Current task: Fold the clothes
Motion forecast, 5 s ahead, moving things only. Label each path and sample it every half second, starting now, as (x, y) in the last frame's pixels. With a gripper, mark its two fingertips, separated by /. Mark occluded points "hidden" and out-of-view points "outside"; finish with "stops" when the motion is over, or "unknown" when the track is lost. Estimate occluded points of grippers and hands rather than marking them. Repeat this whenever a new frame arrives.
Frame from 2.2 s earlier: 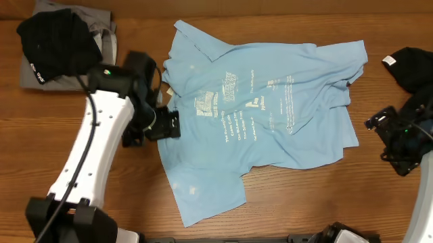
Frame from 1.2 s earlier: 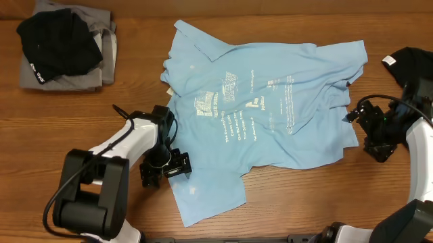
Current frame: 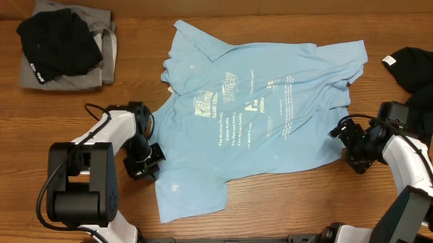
light blue printed T-shirt: (246, 115) (244, 115) (244, 115) (244, 115) (244, 115) (244, 115) (244, 115) (244, 115) (247, 116) (252, 117) (258, 118)
robot's left gripper: (155, 179)/(156, 179) (149, 166)/(149, 166) (148, 166)/(148, 166) (148, 166)/(148, 166) (149, 166)/(149, 166) (149, 166)/(149, 166) (149, 165)/(149, 165) (149, 165)/(149, 165) (153, 166)/(153, 166) (149, 164)/(149, 164) (145, 167)/(145, 167)
robot's right gripper: (329, 135)/(346, 159) (331, 137)/(347, 160) (332, 131)/(346, 153) (344, 140)/(353, 156) (352, 134)/(360, 148) (353, 139)/(359, 148) (348, 141)/(354, 150) (349, 148)/(349, 148) (359, 173)/(359, 173) (382, 177)/(382, 177) (390, 181)/(390, 181)

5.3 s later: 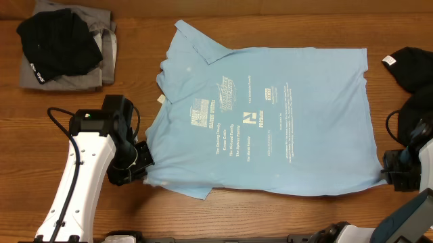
robot's left gripper: (144, 178)/(144, 178) (132, 178)/(157, 165) (158, 181)/(176, 176) (191, 188)/(211, 192) (199, 193)/(219, 202) (199, 195)/(214, 201) (198, 187)/(211, 193) (200, 193)/(217, 202) (198, 199)/(215, 208) (201, 198)/(218, 207) (201, 199)/(213, 205)
robot's right gripper: (391, 183)/(391, 183) (382, 157)/(395, 190) (374, 149)/(388, 182) stops

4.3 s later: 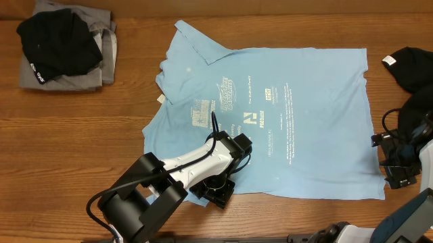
robot's left gripper: (200, 198)/(218, 207) (201, 198)/(217, 207) (202, 199)/(208, 202) (201, 203)/(201, 203) (210, 193)/(210, 193) (216, 173)/(216, 173) (217, 154)/(217, 154) (213, 137)/(226, 145) (186, 116)/(216, 125) (183, 155)/(213, 161) (175, 186)/(204, 187)

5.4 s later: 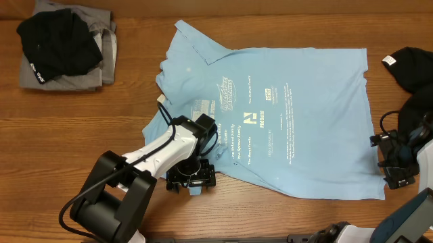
robot's left gripper: (179, 192)/(206, 189) (184, 186)/(205, 184) (184, 184)/(196, 183) (186, 174)/(197, 174) (188, 184)/(211, 187) (188, 187)/(206, 191) (189, 185)/(189, 185) (191, 154)/(192, 154) (179, 138)/(187, 139) (161, 137)/(173, 138) (190, 146)/(206, 149)

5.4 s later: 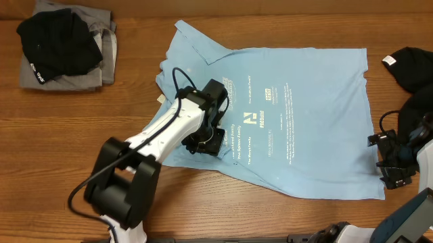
robot's left gripper: (202, 152)/(215, 155) (204, 152)/(215, 154) (205, 138)/(217, 141) (191, 121)/(210, 126) (173, 132)/(196, 135) (169, 148)/(189, 149) (149, 154)/(171, 150) (143, 157)/(169, 150) stops
robot's right gripper: (369, 147)/(382, 179) (368, 147)/(382, 179) (368, 148)/(382, 179) (367, 149)/(381, 181) (362, 155)/(377, 188) (358, 156)/(372, 189) (351, 164)/(365, 196) (357, 164)/(369, 196) (364, 186)/(370, 221) (355, 190)/(358, 223) (352, 193)/(352, 214)

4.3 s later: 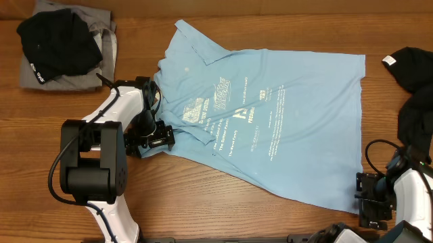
light blue printed T-shirt: (263, 118) (263, 118) (264, 119) (265, 119) (265, 116) (263, 114) (261, 111) stops
robot's left gripper: (141, 157)/(170, 150) (141, 157)/(170, 150) (142, 157)/(170, 150) (145, 155)/(168, 148) (146, 147)/(169, 140) (147, 145)/(169, 138) (148, 122)/(171, 114) (188, 123)/(213, 117) (182, 131)/(207, 122) (187, 128)/(200, 123) (184, 120)/(184, 120)
robot's right gripper: (358, 192)/(362, 225) (352, 189)/(353, 222) (351, 199)/(351, 209) (353, 201)/(353, 210) (353, 197)/(353, 197) (354, 178)/(354, 178) (357, 163)/(357, 163) (361, 145)/(361, 145) (359, 150)/(359, 150) (359, 152)/(359, 152) (361, 153)/(361, 153)

